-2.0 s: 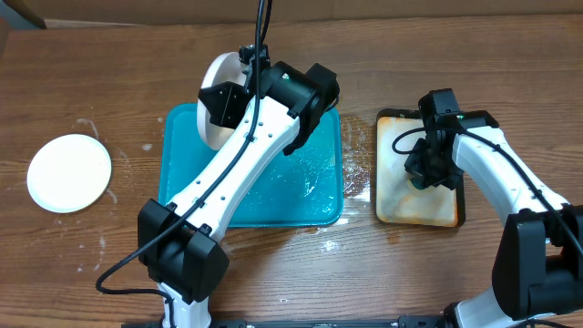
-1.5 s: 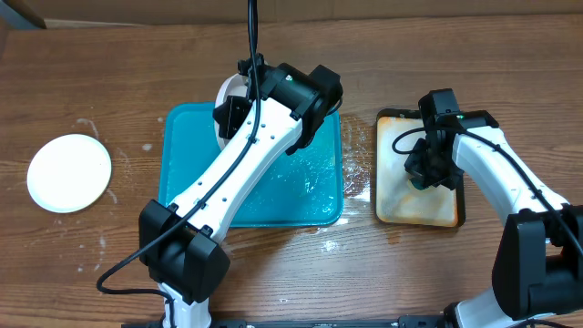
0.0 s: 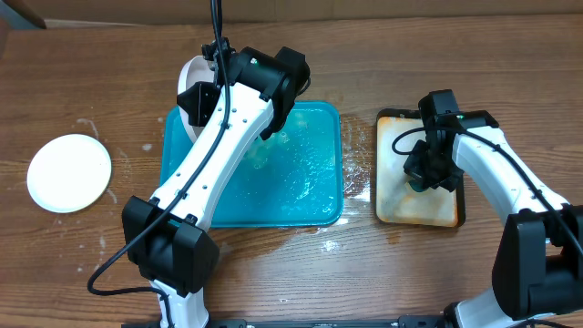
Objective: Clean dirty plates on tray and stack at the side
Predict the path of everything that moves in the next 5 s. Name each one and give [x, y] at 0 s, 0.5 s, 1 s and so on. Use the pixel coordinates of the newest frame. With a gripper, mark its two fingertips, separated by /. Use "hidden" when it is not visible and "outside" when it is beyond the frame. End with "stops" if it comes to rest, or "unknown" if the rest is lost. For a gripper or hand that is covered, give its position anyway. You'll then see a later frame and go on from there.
pinkish-white plate: [198, 100] [236, 109] [274, 117] [250, 102] [142, 111] [81, 146] [64, 173] [59, 177] [73, 171] [78, 170] [79, 170]
green sponge: [422, 180] [422, 180] [422, 180] [422, 182] [422, 184] [423, 187] [424, 189] stops
robot's left gripper: [180, 102]/[180, 102] [179, 102]/[179, 102] [226, 117]/[226, 117] [210, 110]/[210, 110] [93, 128]/[93, 128] [72, 185]/[72, 184] [54, 209]/[54, 209] [51, 211]/[51, 211] [62, 211]/[62, 211] [67, 222]/[80, 182] [49, 178]/[69, 133]
robot's right gripper: [425, 181]/[425, 181] [425, 181]/[425, 181] [425, 181]/[425, 181] [426, 183]/[426, 183] [427, 186]/[427, 186] [427, 188]/[427, 189] [428, 191]/[428, 191] [428, 192]/[429, 193] [429, 194]/[429, 194] [426, 194]/[432, 197] [407, 163]/[449, 180]

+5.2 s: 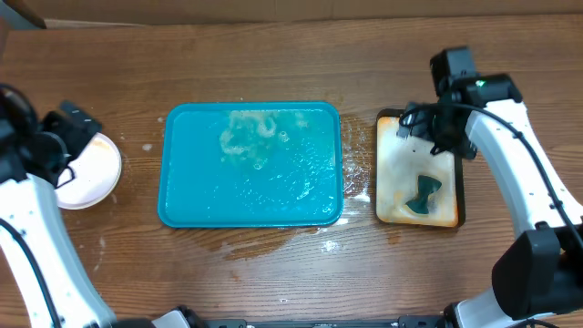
robot's left gripper: [61, 161]/[94, 120] [114, 137]/[167, 121] [116, 142]/[171, 128] [120, 153]/[174, 139] stops
robot's right gripper: [406, 134]/[451, 147] [413, 75]/[470, 64] [450, 88]/[527, 61] [460, 109]/[543, 80] [460, 108]/[542, 79] [436, 138]/[506, 105] [434, 136]/[504, 101] [454, 177]/[534, 138] [459, 286]/[541, 255] [408, 208]/[463, 180] [414, 194]/[461, 188]

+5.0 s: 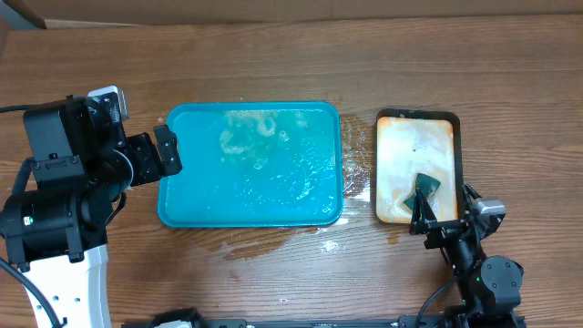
robot's left gripper: [120, 153]/[174, 139] [120, 153]/[174, 139] [120, 153]/[174, 139] [116, 155]/[171, 142] [112, 60]/[186, 94] [175, 165]/[226, 190] [188, 184]/[235, 206] [151, 200]/[199, 193] [146, 202]/[193, 193] stops

